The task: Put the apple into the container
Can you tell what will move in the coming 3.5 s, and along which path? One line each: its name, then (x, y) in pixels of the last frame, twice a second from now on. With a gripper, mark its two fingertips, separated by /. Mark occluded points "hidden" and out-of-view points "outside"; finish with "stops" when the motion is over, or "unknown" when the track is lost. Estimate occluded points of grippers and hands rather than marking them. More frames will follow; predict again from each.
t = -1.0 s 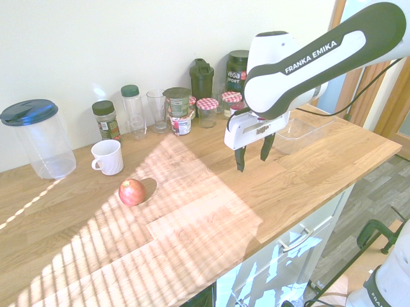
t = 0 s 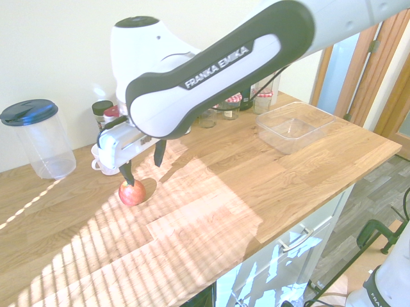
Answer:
red apple: (132, 193) (132, 193) (129, 195) (124, 176) (190, 112) (263, 101) (296, 109) (294, 121)
robot gripper: (131, 185)/(158, 166) (119, 204)/(142, 182) (122, 212)/(143, 190) (115, 191)/(138, 174) (180, 122)/(204, 114) (253, 110)/(274, 105) (287, 116)/(306, 112) (285, 128)/(303, 124)

